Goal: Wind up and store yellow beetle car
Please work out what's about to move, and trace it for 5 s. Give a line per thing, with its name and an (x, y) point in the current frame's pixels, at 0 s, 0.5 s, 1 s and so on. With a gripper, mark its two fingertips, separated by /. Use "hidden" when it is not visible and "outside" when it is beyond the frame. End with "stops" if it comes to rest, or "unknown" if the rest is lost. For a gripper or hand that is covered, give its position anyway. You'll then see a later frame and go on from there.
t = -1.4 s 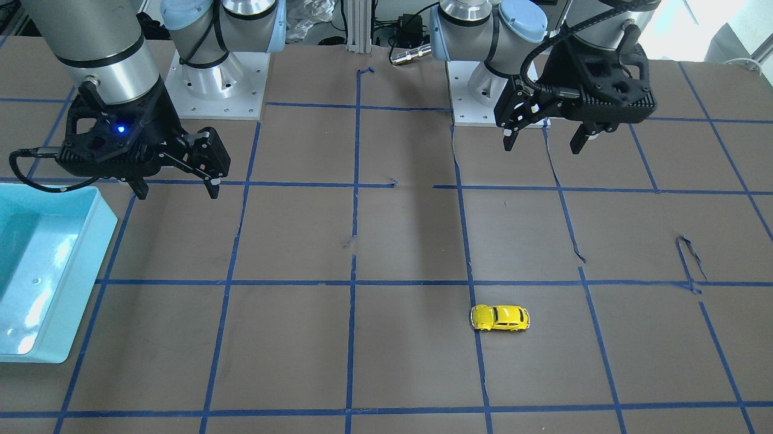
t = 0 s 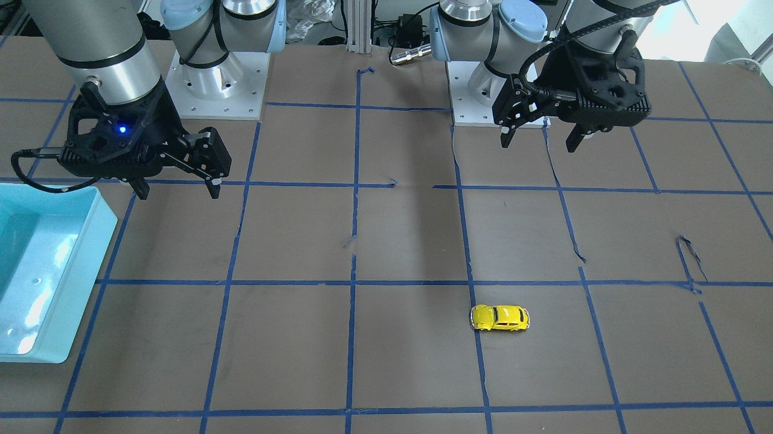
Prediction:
robot's left gripper: (565, 148)/(506, 144) (567, 149)/(507, 145) (567, 152)/(507, 144) (566, 152)/(506, 144) (566, 152)/(506, 144) (567, 152)/(507, 144) (567, 152)/(507, 144) (570, 152)/(509, 144) (564, 200)/(508, 180) (546, 251)/(502, 221) (531, 290)/(502, 250)

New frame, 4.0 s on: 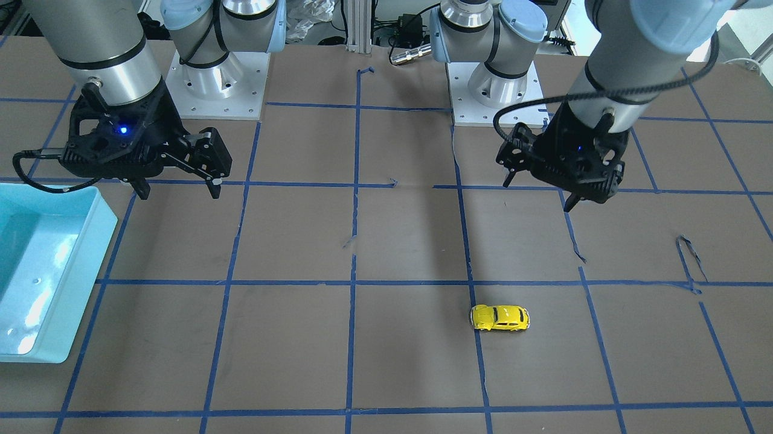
yellow beetle toy car: (500, 318) (500, 318) (500, 318) (500, 318) (500, 318) (500, 318) (500, 318) (501, 318) (514, 316) (527, 315) (539, 313)
robot's left gripper: (564, 203)/(508, 182) (545, 253)/(501, 223) (531, 292)/(502, 251) (516, 321)/(504, 279) (514, 332)/(508, 293) (508, 336)/(501, 297) (503, 334)/(497, 299) (503, 331)/(498, 304) (510, 328)/(506, 307) (526, 325)/(521, 304) (541, 322)/(536, 302)

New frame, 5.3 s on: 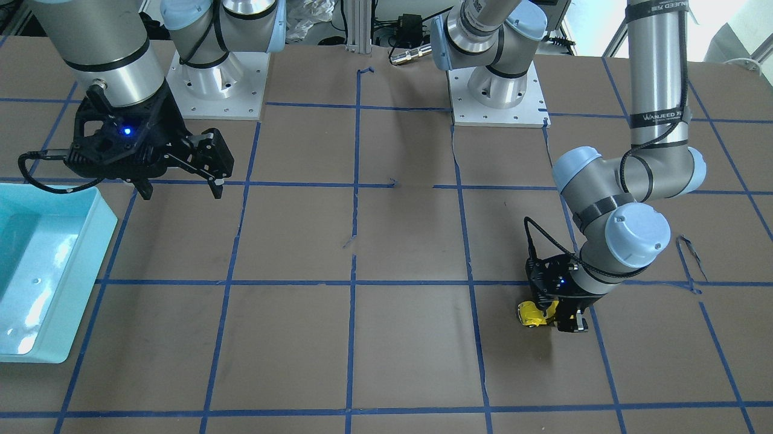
yellow beetle toy car: (546, 312) (548, 311) (550, 311) (541, 310) (456, 307) (375, 305) (328, 304) (282, 302) (246, 301) stops
robot's left gripper: (548, 323)/(543, 303) (570, 322)/(565, 302) (585, 320)/(579, 300) (592, 330)/(579, 289) (584, 328)/(568, 286) (538, 299)/(515, 256) (540, 249)/(495, 215) (551, 192)/(494, 180) (561, 156)/(503, 156) (567, 152)/(507, 151) (581, 160)/(518, 158)
robot's right gripper: (217, 193)/(153, 194) (217, 193)/(153, 194) (217, 193)/(154, 194) (217, 193)/(153, 194) (217, 193)/(153, 194) (217, 192)/(153, 193) (218, 191)/(154, 193) (226, 191)/(165, 208) (236, 210)/(192, 246) (253, 249)/(228, 294) (261, 266)/(244, 311)

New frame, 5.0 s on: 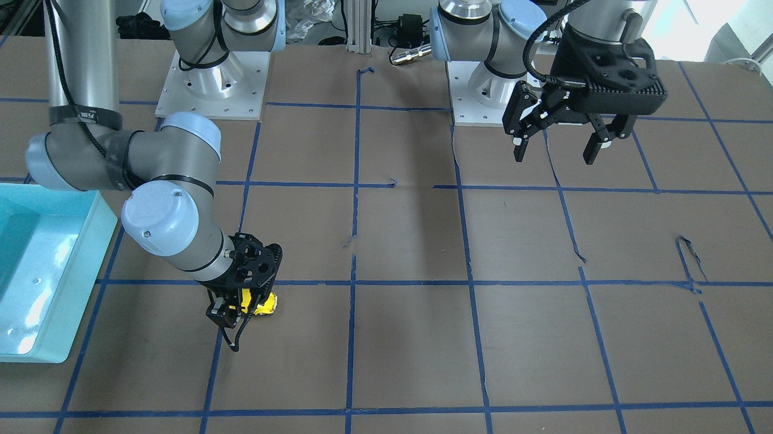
yellow beetle toy car: (246, 301) (246, 301) (246, 301) (238, 303) (225, 305) (144, 295) (67, 283) (29, 269) (24, 259) (20, 251) (30, 254)
robot's left gripper: (582, 161)/(519, 159) (597, 169)/(530, 167) (593, 168)/(527, 166) (590, 167)/(524, 165) stops
robot's right gripper: (260, 267)/(244, 311) (256, 271)/(246, 315) (260, 276)/(253, 312) (257, 284)/(252, 307) (239, 288)/(234, 312) (158, 287)/(143, 313) (83, 272)/(60, 296) (29, 253)/(2, 273) (17, 240)/outside (39, 246)/(19, 265) (60, 251)/(41, 269)

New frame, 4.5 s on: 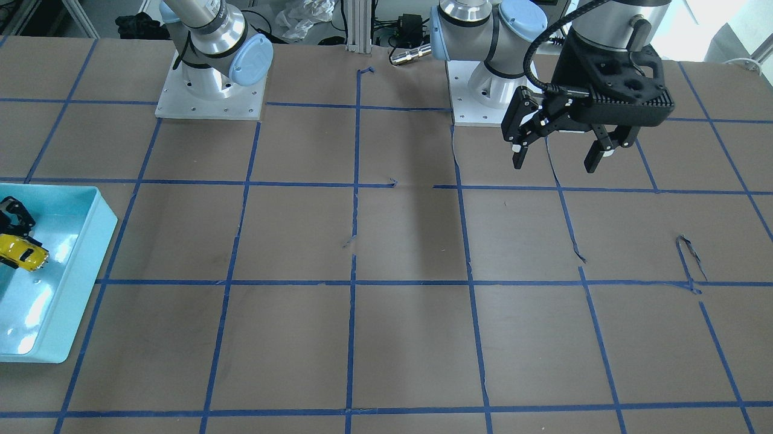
yellow beetle toy car: (19, 251) (29, 254) (38, 257) stops
robot's right gripper: (37, 245)/(16, 264) (60, 251)/(40, 269) (63, 242)/(27, 273) (40, 237)/outside (24, 214)/outside (81, 153)/(26, 200) (171, 128)/(106, 158) (211, 134)/(143, 139) (210, 151)/(142, 150) stops

